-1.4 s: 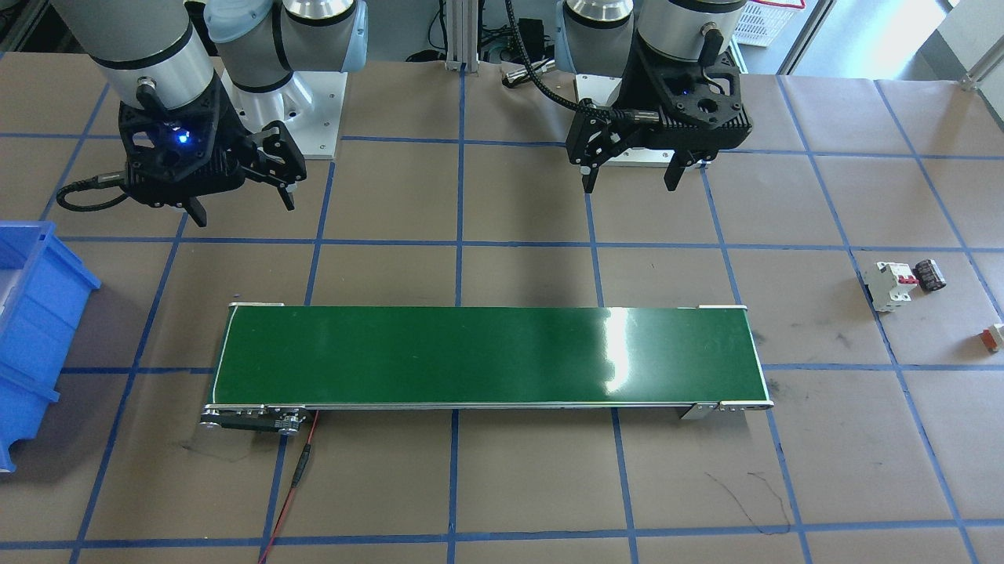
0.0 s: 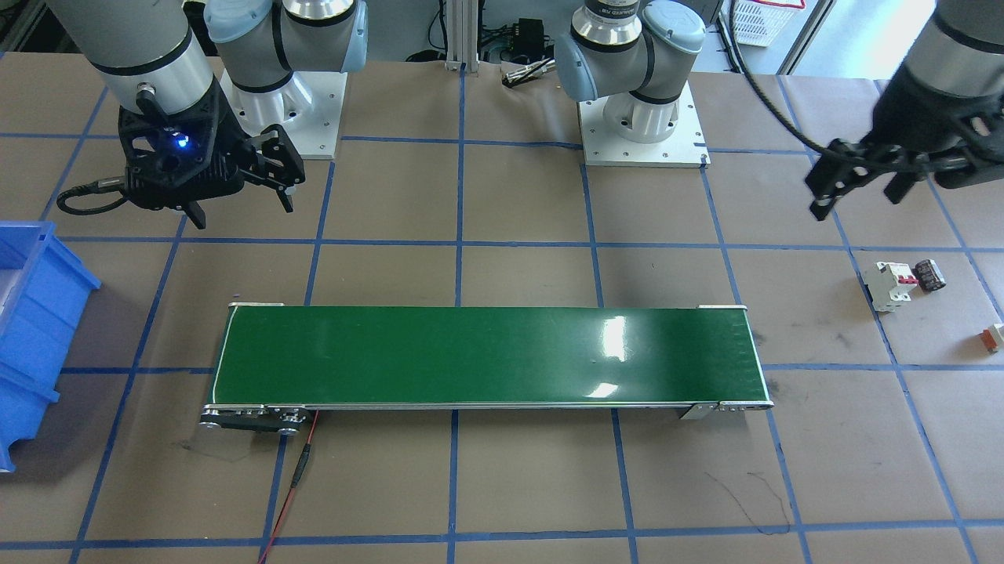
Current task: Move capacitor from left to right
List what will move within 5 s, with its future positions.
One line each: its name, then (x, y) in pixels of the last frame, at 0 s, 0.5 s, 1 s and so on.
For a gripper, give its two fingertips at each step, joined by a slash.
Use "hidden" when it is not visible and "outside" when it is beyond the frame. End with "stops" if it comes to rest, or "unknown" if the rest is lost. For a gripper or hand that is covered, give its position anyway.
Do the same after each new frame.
dark cylindrical capacitor: (929, 276) (929, 276) (929, 276) (929, 276) (929, 276) (929, 276) (929, 276) (932, 277) (946, 264) (945, 257) (889, 277)
robot's left gripper: (885, 199)/(816, 215) outside/(975, 189) outside outside/(983, 240) (985, 263)/(942, 260) (961, 267)/(920, 265) (955, 269)/(916, 268) (939, 276)/(919, 275) (943, 273)/(929, 272) (954, 251)/(938, 251) (896, 277)/(877, 277)

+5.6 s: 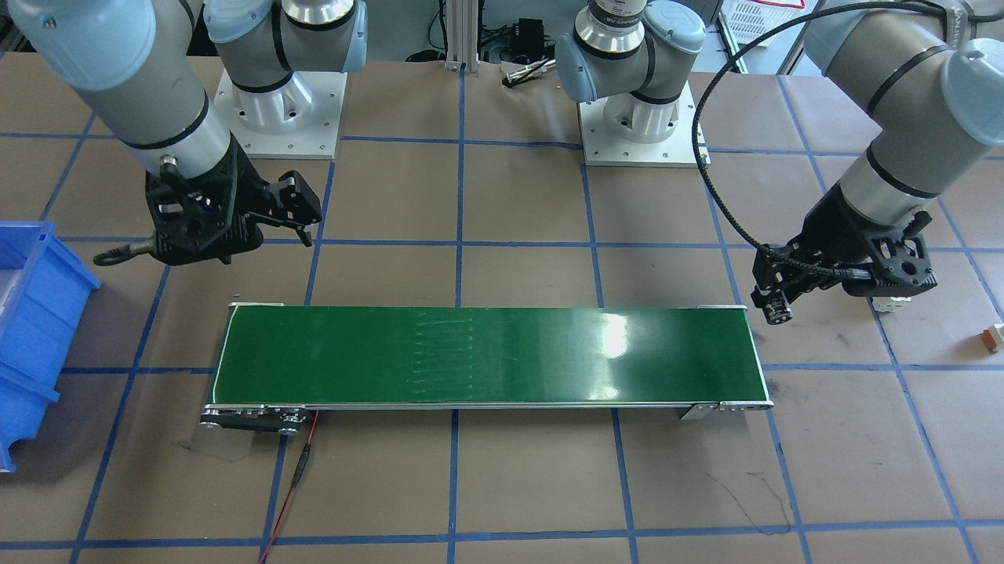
dark cylindrical capacitor: (775, 307) (739, 317) (704, 326) (702, 328) (700, 335) (698, 347) (695, 359) (662, 358) (631, 357) (602, 357) (570, 357)
robot's left gripper: (777, 302)/(756, 302) (752, 331)/(732, 330) (709, 325)/(691, 324) (703, 324)/(685, 323) (716, 332)/(697, 332) (716, 347)/(697, 346) (724, 352)/(687, 351) (719, 313)/(663, 318) (738, 262)/(670, 272) (729, 211)/(648, 216) (750, 175)/(662, 178)
robot's right gripper: (307, 242)/(233, 258) (329, 270)/(262, 286) (338, 301)/(273, 315) (348, 336)/(285, 341) (346, 359)/(282, 362) (346, 358)/(284, 361) (346, 358)/(283, 362) (344, 359)/(281, 362) (347, 359)/(285, 362) (360, 354)/(301, 357) (365, 352)/(306, 356)

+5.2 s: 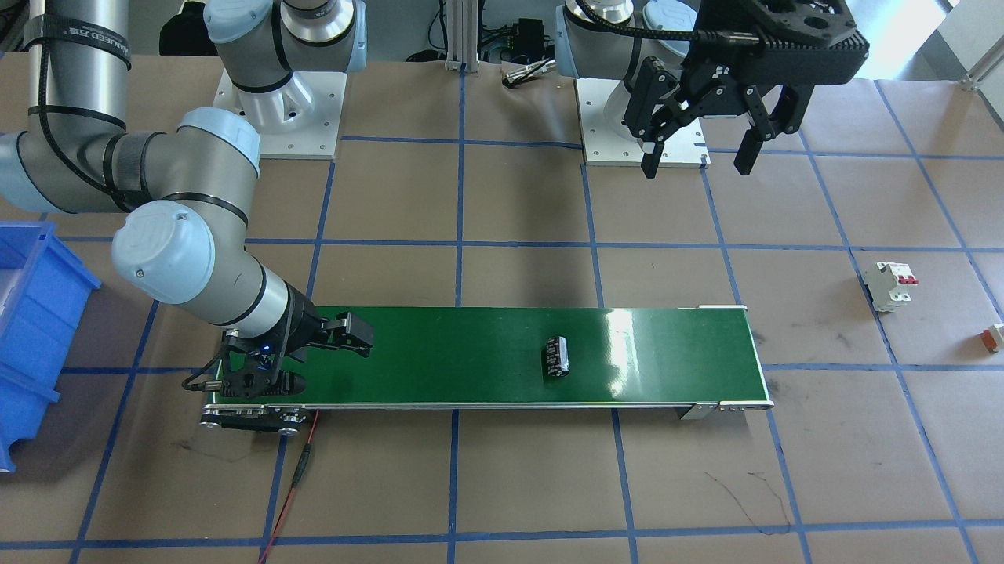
dark cylindrical capacitor: (555, 357) (524, 357) (492, 357) (462, 357) (431, 357) (398, 358) (366, 358) (326, 358) (279, 357) hidden hidden
robot's left gripper: (736, 170)/(651, 173) (723, 154)/(643, 157) stops
robot's right gripper: (365, 351)/(307, 354) (367, 349)/(310, 353) (368, 351)/(310, 355) (367, 355)/(309, 359) (367, 354)/(309, 358) (369, 352)/(311, 356) (369, 353)/(312, 356) (357, 349)/(312, 352) (304, 348)/(282, 349) (180, 313)/(153, 313) (4, 278)/outside

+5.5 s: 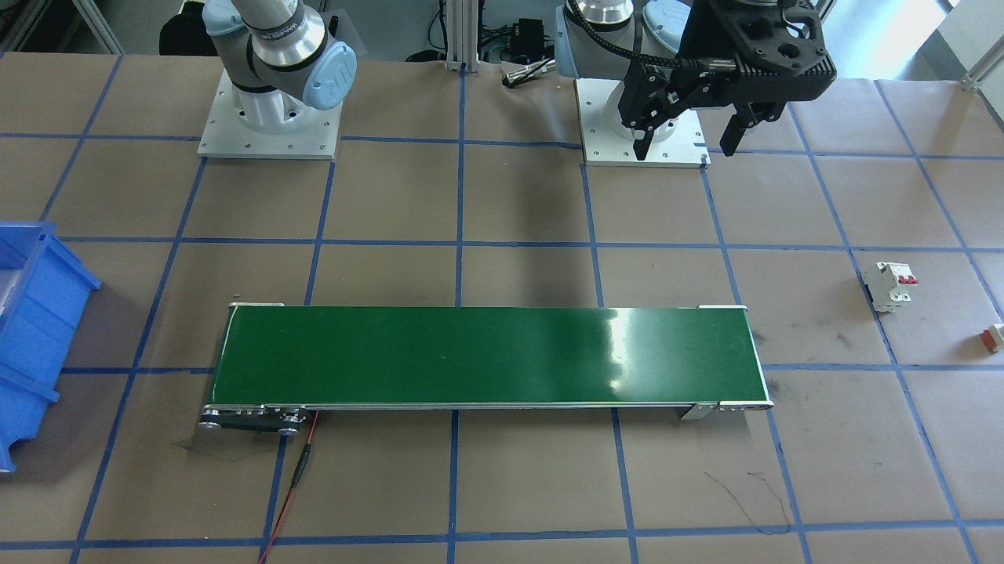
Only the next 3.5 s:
robot's right gripper: outside outside outside outside outside outside (60, 241)/outside (227, 233)/(147, 238)

